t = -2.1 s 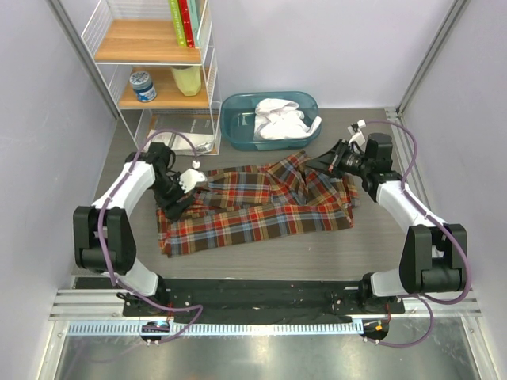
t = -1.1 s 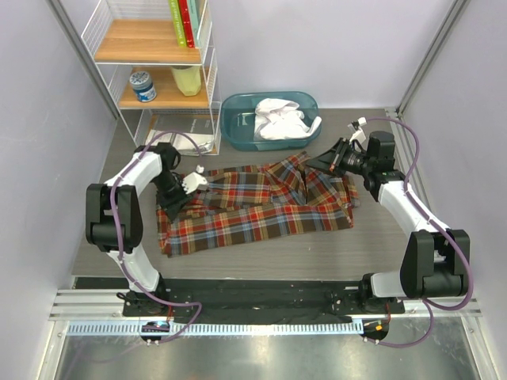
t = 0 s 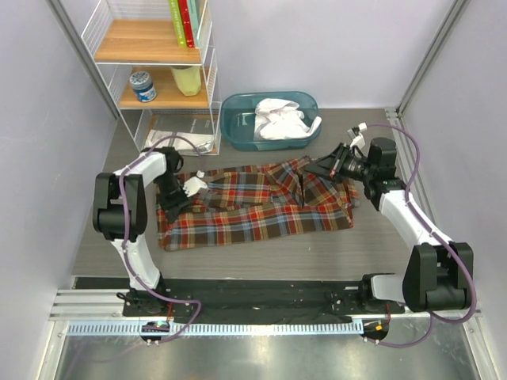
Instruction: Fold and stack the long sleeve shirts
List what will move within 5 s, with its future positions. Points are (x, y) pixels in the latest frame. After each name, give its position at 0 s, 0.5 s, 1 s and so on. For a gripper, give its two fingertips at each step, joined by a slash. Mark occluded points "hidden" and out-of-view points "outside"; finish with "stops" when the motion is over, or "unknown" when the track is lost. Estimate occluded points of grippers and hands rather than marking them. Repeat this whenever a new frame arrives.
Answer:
plaid long sleeve shirt: (257, 203) (256, 204) (255, 205) (255, 205) (255, 205) (256, 204) (256, 203) (256, 203) (291, 202) (295, 202) (304, 202)
robot's left gripper: (170, 216)/(173, 223) (220, 163)/(236, 186) (266, 178)/(286, 196) (273, 182)/(285, 191) (256, 189)/(257, 189) (221, 194)/(221, 194) (208, 195)/(204, 201) (187, 166)/(189, 194) (199, 168)/(207, 191) (222, 208)/(223, 222) (244, 247)/(240, 263)
robot's right gripper: (306, 169)/(306, 169) (291, 173)/(291, 173) (289, 169)/(289, 169) (289, 166)/(289, 166) (295, 169)/(300, 174) (305, 196)/(315, 195) (308, 204)/(317, 203) (317, 213)/(326, 212) (359, 196)/(367, 195) (365, 176)/(375, 175) (361, 195)/(368, 194)

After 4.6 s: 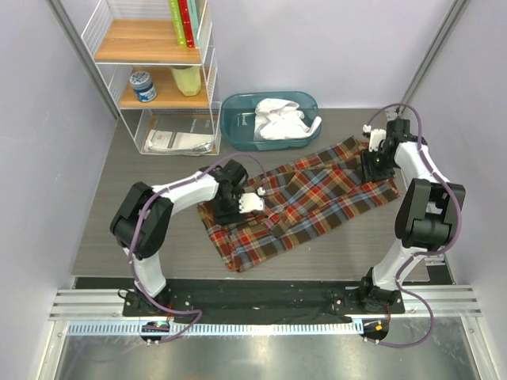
plaid long sleeve shirt: (295, 203) (307, 202) (319, 202) (322, 202) (322, 202) (325, 200) (333, 195) (337, 192) (340, 189) stops
robot's left gripper: (224, 211)/(224, 226) (246, 247)/(244, 265) (241, 225)/(242, 244) (251, 210)/(249, 235) (264, 211)/(253, 237) (269, 215)/(258, 240) (274, 207)/(267, 231) (279, 202)/(276, 225) (299, 232)/(292, 257) (306, 236)/(299, 263) (306, 251)/(302, 261)
robot's right gripper: (363, 183)/(372, 182) (360, 196)/(367, 195) (363, 166)/(370, 165) (358, 140)/(382, 132) (309, 223)/(318, 197) (332, 227)/(346, 212) (347, 210)/(361, 202) (362, 201)/(376, 188) (362, 260)/(361, 235) (363, 272)/(360, 248) (361, 265)/(360, 256)

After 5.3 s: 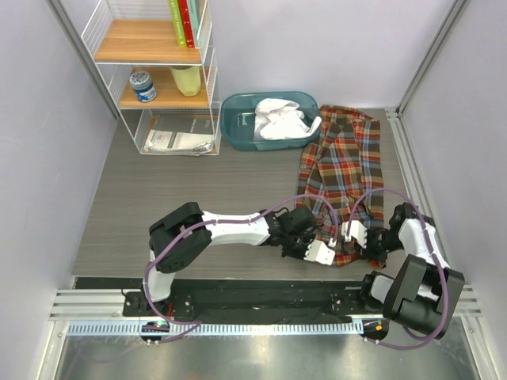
plaid long sleeve shirt: (341, 186) (345, 177) (348, 185) (350, 187) (350, 184) (347, 179) (347, 173) (347, 173) (347, 173) (346, 182) (322, 208)
robot's left gripper: (303, 255)/(302, 256) (311, 227)/(311, 227) (311, 256)/(311, 257) (314, 239)/(314, 239) (318, 206)/(318, 207) (314, 184)/(313, 184) (316, 171)/(316, 171) (304, 153)/(310, 177) (278, 138)/(292, 162) (236, 158)/(253, 177) (218, 159)/(238, 177)
robot's right gripper: (360, 256)/(360, 255) (371, 224)/(371, 224) (373, 237)/(373, 237) (376, 226)/(376, 226) (377, 213)/(377, 213) (367, 187)/(367, 187) (367, 175)/(367, 175) (365, 176)/(373, 165) (347, 156)/(358, 147) (341, 182)/(349, 176) (318, 212)/(324, 207)

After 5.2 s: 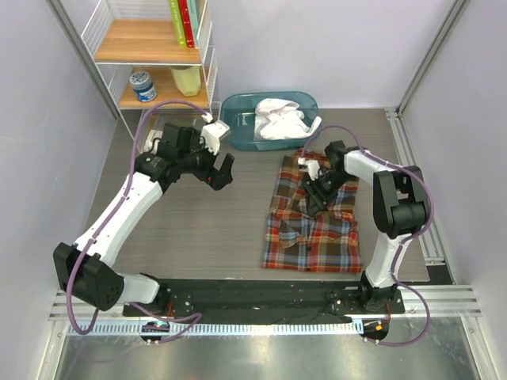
plaid long sleeve shirt: (314, 217) (300, 220) (287, 224) (284, 224) (284, 224) (284, 224) (283, 222) (283, 222) (273, 219) (262, 216) (262, 216)
robot's left gripper: (211, 162)/(232, 179) (202, 182)/(221, 193) (234, 206)/(244, 214) (241, 194)/(247, 197) (229, 180)/(236, 183) (239, 200)/(244, 202) (229, 180)/(242, 190) (271, 235)/(276, 254) (236, 214)/(240, 228) (271, 218)/(271, 244) (279, 260)/(276, 275)
robot's right gripper: (308, 216)/(315, 212) (279, 221)/(286, 215) (306, 196)/(313, 193) (309, 210)/(313, 210) (303, 207)/(306, 207) (305, 218)/(309, 217) (300, 197)/(305, 197) (303, 206)/(307, 206) (294, 210)/(297, 210) (296, 203)/(300, 202) (297, 203)/(300, 203)

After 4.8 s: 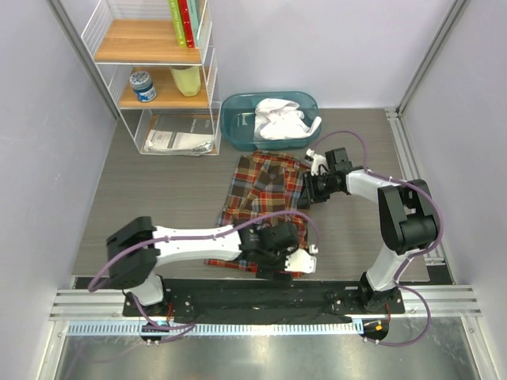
robot's left gripper: (276, 250)/(272, 274) (278, 267)/(276, 278) (275, 234)/(274, 260) (224, 202)/(228, 223) (229, 204)/(230, 224) (229, 217)/(229, 220) (228, 205)/(228, 206) (223, 198)/(226, 205) (220, 218)/(226, 230) (227, 227)/(234, 237) (252, 194)/(261, 205)
robot's right gripper: (298, 204)/(301, 204) (295, 201)/(298, 200) (295, 189)/(308, 183) (293, 220)/(306, 212) (295, 230)/(305, 220) (301, 226)/(302, 226) (302, 214)/(302, 214) stops

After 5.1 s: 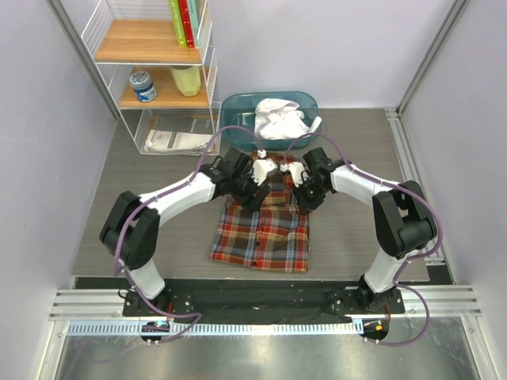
robot's left gripper: (248, 194)/(259, 208) (229, 198)/(242, 214) (229, 206)/(234, 211) (232, 206)/(232, 206) (227, 202)/(233, 208) (232, 211)/(232, 212) (230, 204)/(230, 204) (230, 200)/(234, 203) (222, 184)/(233, 201) (253, 259)/(263, 258) (255, 259)/(267, 249)
robot's right gripper: (303, 213)/(303, 213) (306, 207)/(306, 206) (305, 207)/(306, 207) (305, 206)/(305, 206) (305, 205)/(306, 205) (305, 205)/(305, 205) (306, 204)/(306, 204) (301, 189)/(313, 182) (268, 225)/(273, 225) (269, 252)/(276, 258) (279, 256)/(288, 268)

